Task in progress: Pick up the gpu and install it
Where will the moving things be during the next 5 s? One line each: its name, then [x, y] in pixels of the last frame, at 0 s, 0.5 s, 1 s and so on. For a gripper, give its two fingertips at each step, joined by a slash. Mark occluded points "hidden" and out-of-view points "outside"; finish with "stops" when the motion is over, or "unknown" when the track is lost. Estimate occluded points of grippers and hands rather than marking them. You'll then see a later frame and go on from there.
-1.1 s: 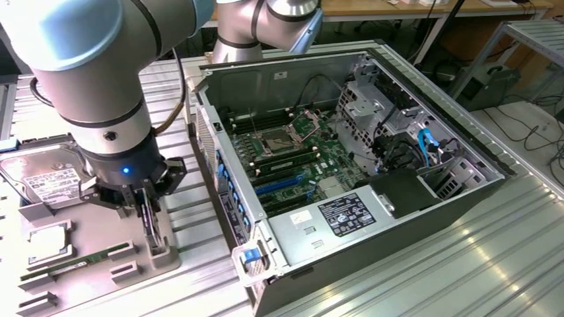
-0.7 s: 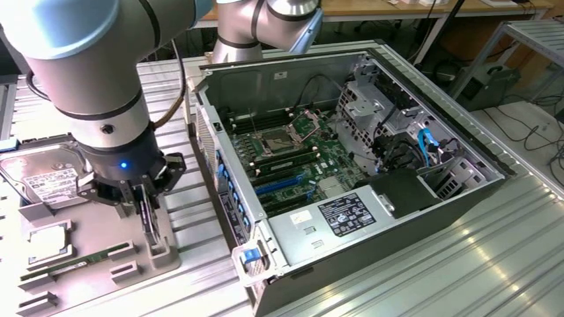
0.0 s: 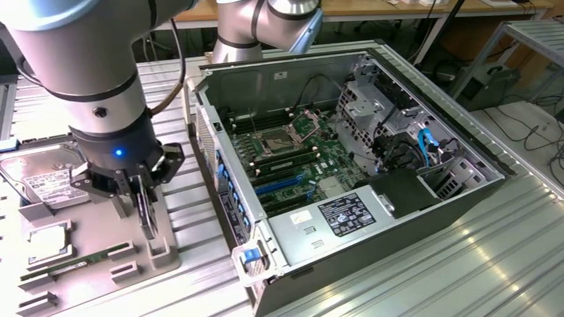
graphics card: [145, 204] [143, 199] [141, 194] [139, 188] [136, 182] [134, 174] [131, 166] [128, 159] [125, 151] [122, 142] [117, 130]
gripper: [152, 198]/[139, 201] [150, 193]/[137, 196] [148, 187]/[135, 191] [147, 182]/[133, 186] [145, 177]/[131, 180] [143, 171]/[128, 175] [141, 164]/[125, 168] [138, 157]/[122, 161] [136, 149]/[119, 153] [133, 141]/[116, 145] [129, 132]/[112, 135]

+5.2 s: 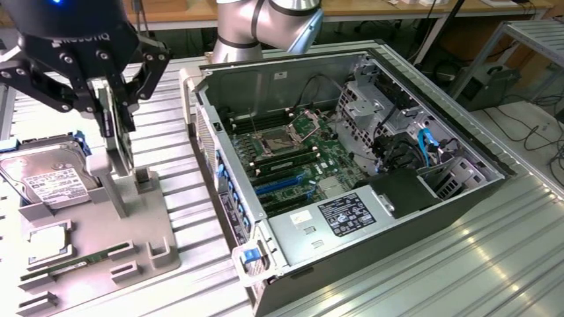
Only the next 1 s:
graphics card: [115, 126] [113, 118] [111, 113]
gripper: [128, 126]/[110, 130] [124, 114]/[105, 117] [124, 114]/[105, 117]

